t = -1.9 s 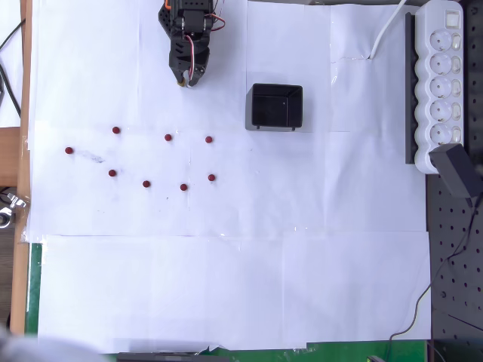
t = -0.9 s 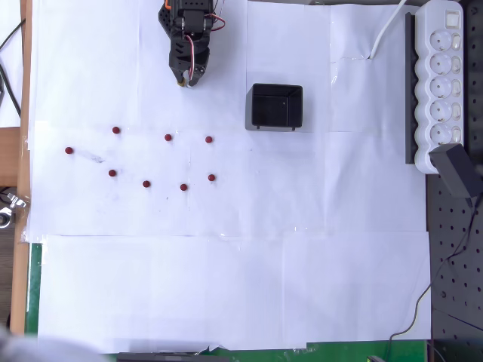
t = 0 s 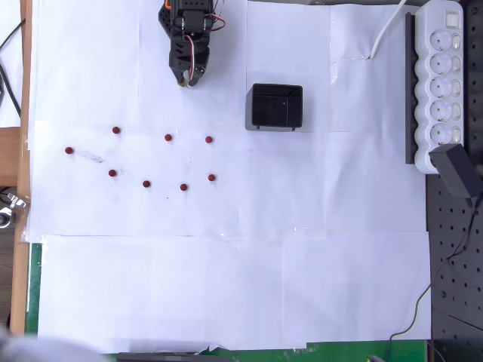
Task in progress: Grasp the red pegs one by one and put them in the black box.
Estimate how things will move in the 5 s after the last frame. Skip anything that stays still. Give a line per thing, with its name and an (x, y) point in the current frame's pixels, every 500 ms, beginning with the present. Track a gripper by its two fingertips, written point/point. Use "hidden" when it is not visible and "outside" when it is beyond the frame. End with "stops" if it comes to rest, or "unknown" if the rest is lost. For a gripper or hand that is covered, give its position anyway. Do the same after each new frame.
black robot gripper: (182, 84)/(190, 85) (182, 84)/(190, 85) (182, 84)/(190, 85) (182, 84)/(190, 85) (184, 85)/(192, 85) (185, 98)/(194, 98) (188, 115)/(199, 115) (195, 123)/(211, 121) (198, 127)/(215, 124) (200, 133)/(216, 129) (201, 138)/(217, 135)

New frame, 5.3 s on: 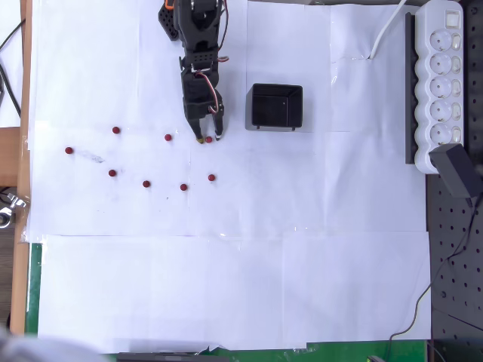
red peg: (209, 140) (208, 140) (209, 143) (235, 129) (268, 109) (264, 109) hidden hidden hidden hidden hidden
black robot gripper: (202, 142)/(217, 139) (203, 141)/(213, 139) (204, 144)/(214, 141) (229, 129)/(241, 128) (261, 107)/(275, 108) (255, 110)/(275, 111) (225, 115)/(254, 116) (184, 120)/(210, 121) (173, 123)/(195, 126) (167, 126)/(189, 130) (165, 131)/(187, 135)

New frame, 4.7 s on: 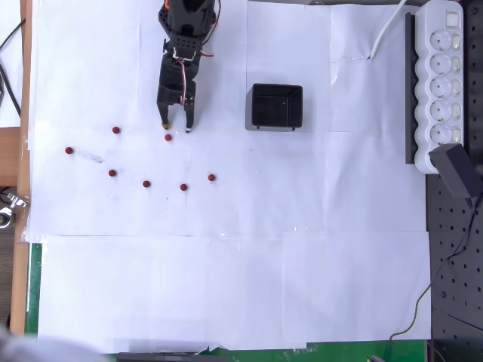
red peg: (168, 137) (169, 139) (169, 140) (169, 140) (169, 139) (170, 136) hidden (269, 110) (269, 114) (269, 118) (269, 118)
black robot gripper: (166, 127)/(188, 131) (165, 134)/(187, 137) (163, 138)/(184, 142) (163, 140)/(180, 143) (163, 139)/(174, 141) (174, 130)/(186, 131) (223, 107)/(234, 108) (251, 109)/(263, 110) (262, 112)/(283, 114) (218, 120)/(247, 123) (153, 121)/(179, 130)

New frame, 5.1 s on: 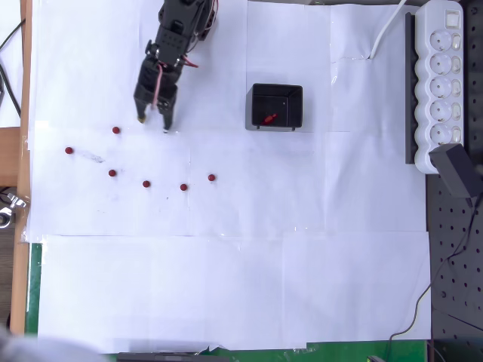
red peg: (116, 130) (116, 130) (116, 131) (116, 131) (116, 131) (116, 131) hidden hidden hidden (260, 106) (266, 111)
black robot gripper: (142, 121)/(166, 131) (122, 117)/(143, 131) (115, 125)/(137, 140) (112, 124)/(133, 139) (109, 127)/(129, 143) (109, 127)/(125, 141) (121, 124)/(135, 134) (135, 120)/(148, 126) (185, 112)/(197, 113) (254, 104)/(267, 105) (258, 110)/(281, 112)

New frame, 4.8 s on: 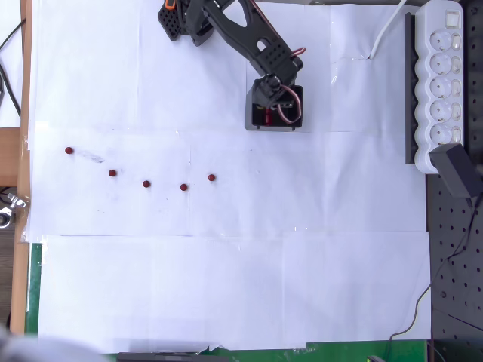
red peg: (211, 178) (211, 178) (211, 178) (211, 178) (211, 178) (211, 178) (211, 178) (211, 178) (209, 173) (226, 148) (264, 106)
black robot gripper: (260, 107)/(274, 108) (255, 115)/(291, 118) (199, 124)/(233, 122) (202, 143)/(233, 139) (204, 160)/(233, 154) (202, 172)/(232, 167) (202, 180)/(232, 175) (202, 181)/(222, 179) (202, 175)/(216, 175) (220, 148)/(232, 149) (252, 107)/(266, 107)

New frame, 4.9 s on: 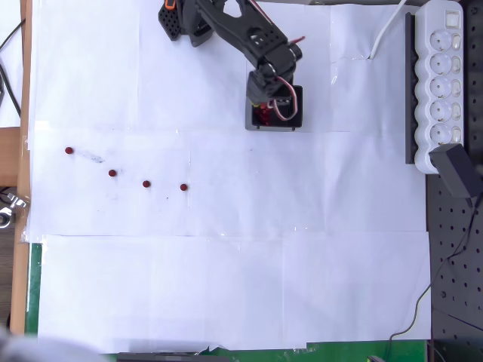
red peg: (263, 106) (266, 110) (268, 114) stops
red peg: (183, 187) (183, 187) (183, 187) (183, 187) (183, 187) (183, 187) (183, 187) (183, 187) (183, 187) (184, 187) (193, 177)
black robot gripper: (257, 104)/(269, 105) (234, 117)/(255, 117) (211, 129)/(240, 130) (194, 145)/(225, 146) (180, 163)/(209, 163) (177, 172)/(206, 172) (177, 179)/(205, 179) (177, 186)/(205, 186) (178, 188)/(205, 188) (179, 189)/(200, 189) (187, 178)/(199, 179)

